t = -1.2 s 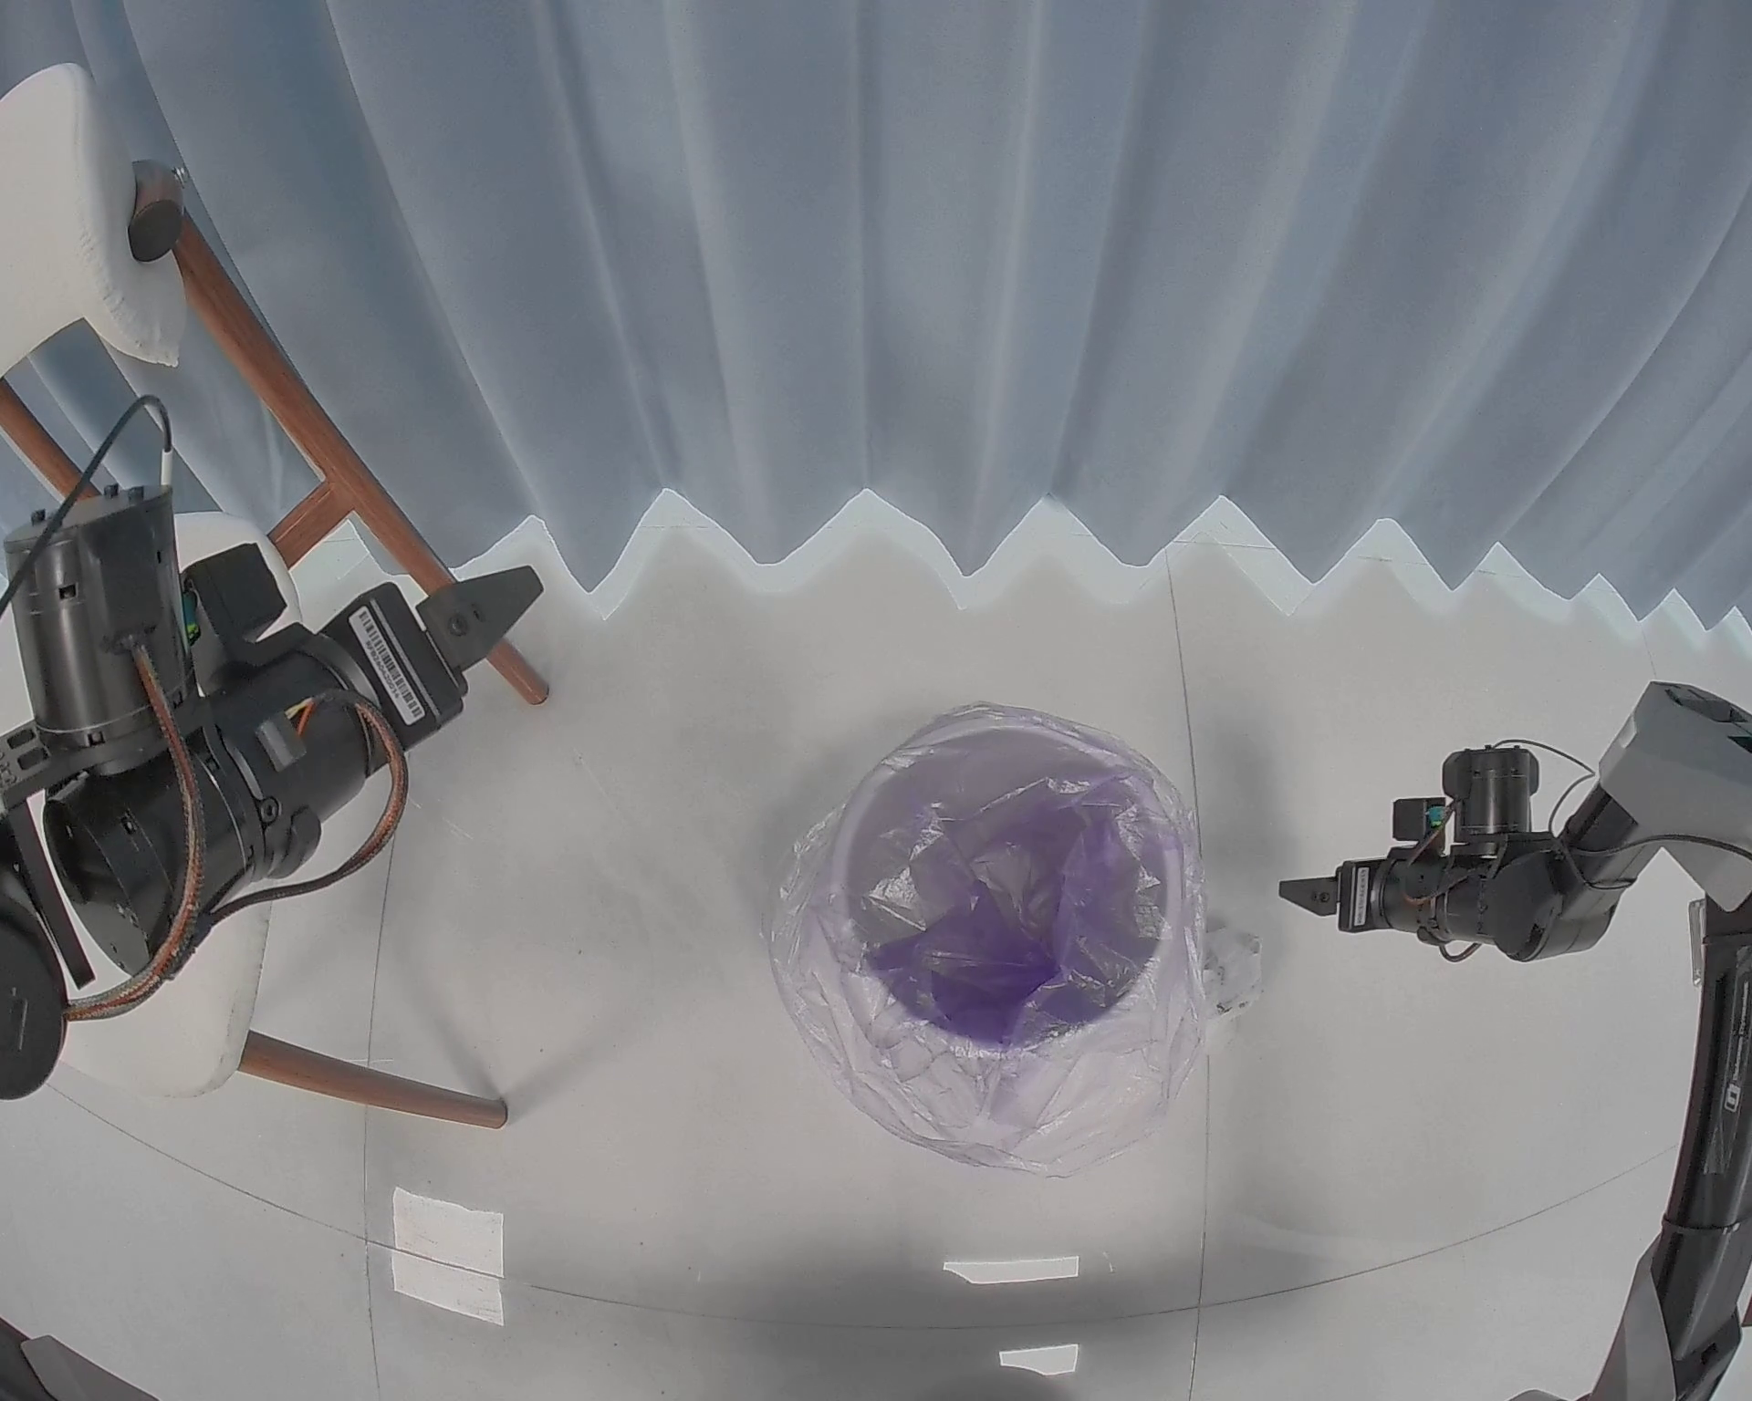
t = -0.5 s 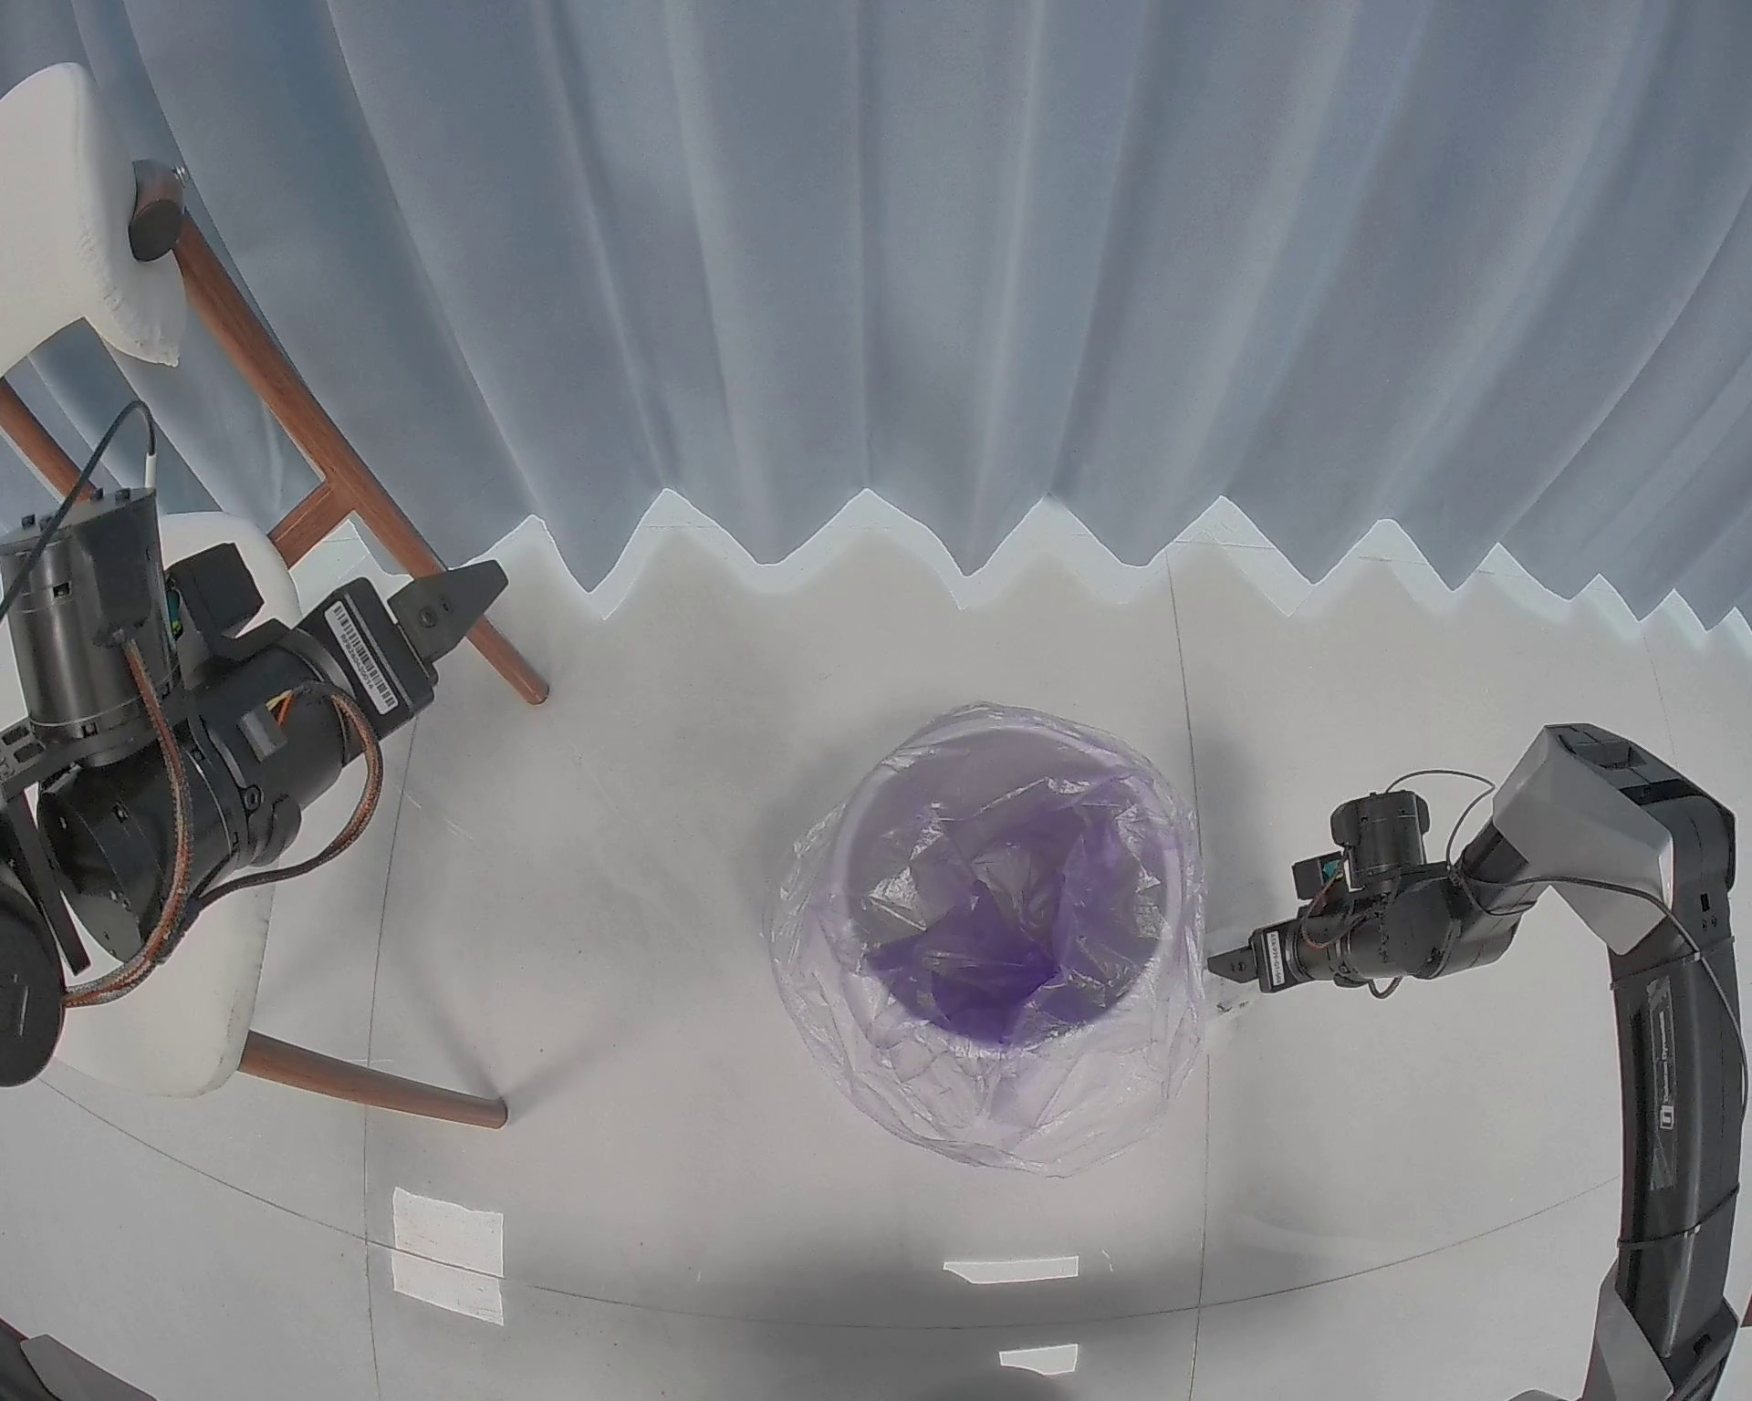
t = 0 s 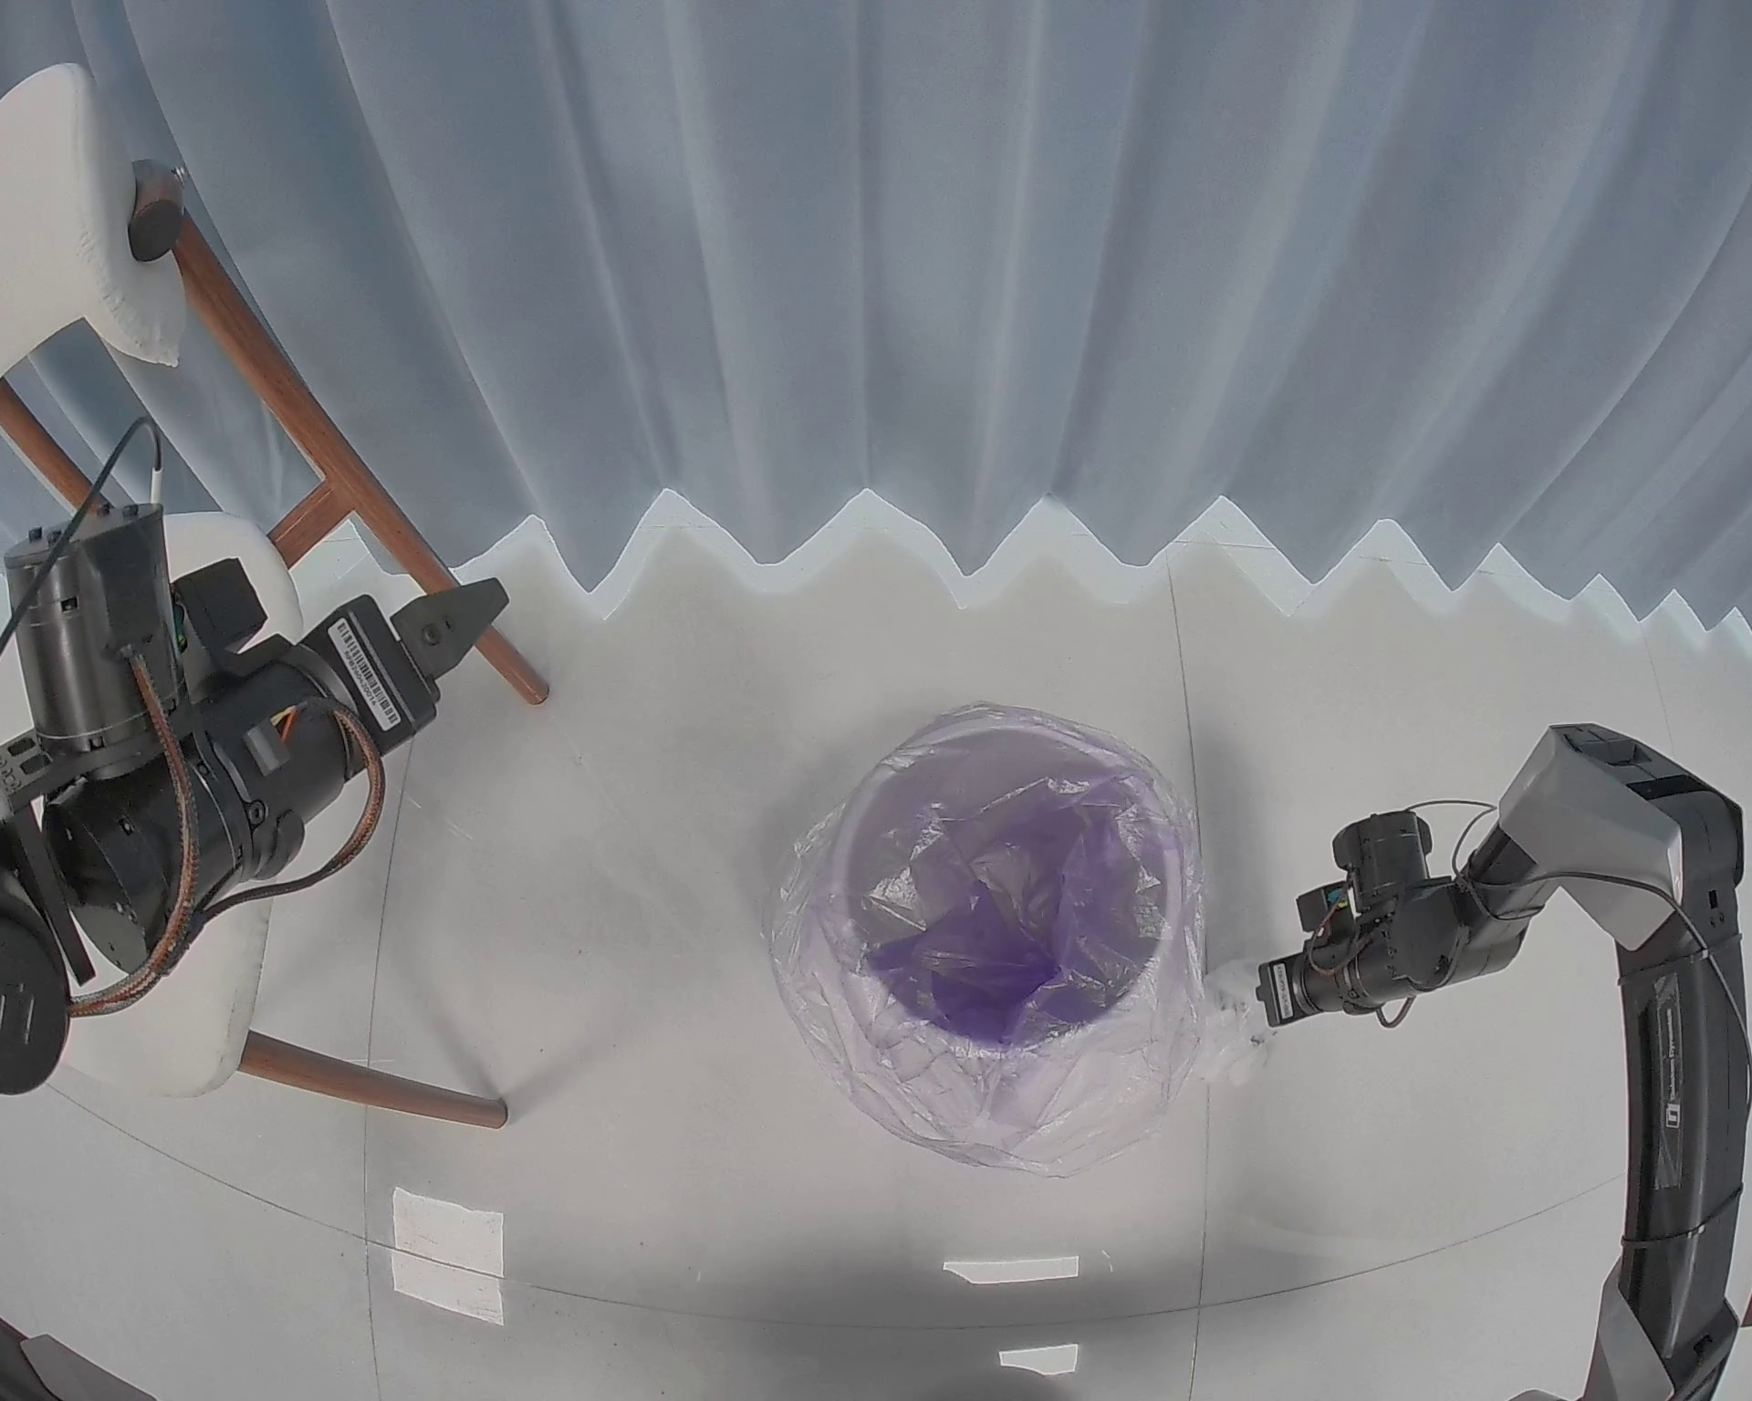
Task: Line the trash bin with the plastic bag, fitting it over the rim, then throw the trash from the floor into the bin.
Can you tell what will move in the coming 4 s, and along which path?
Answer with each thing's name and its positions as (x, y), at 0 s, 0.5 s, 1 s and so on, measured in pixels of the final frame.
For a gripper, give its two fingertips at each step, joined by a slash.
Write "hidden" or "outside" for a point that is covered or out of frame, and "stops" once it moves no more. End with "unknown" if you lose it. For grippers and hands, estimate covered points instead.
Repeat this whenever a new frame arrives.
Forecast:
crumpled white paper: (1226, 1023) (1191, 968) (1156, 912) (1115, 872) (1053, 893) (1007, 914) (988, 930) stops
robot's left gripper: (367, 688)/(494, 596) (319, 693)/(438, 598) (300, 670)/(419, 575) (277, 663)/(392, 567) (258, 660)/(369, 563) (260, 665)/(372, 569) (254, 676)/(365, 581) (134, 800)/(236, 729) (51, 1052)/(147, 1050)
robot's right gripper: (1264, 994)/(1270, 992) (1389, 910)/(1395, 909) (1359, 792)/(1365, 790) (1184, 868)/(1192, 864) (1091, 905)/(1098, 902) (1071, 882)/(1090, 875) (1041, 852)/(1154, 809) (1373, 837)/(1468, 792) (1598, 1055)/(1684, 987)

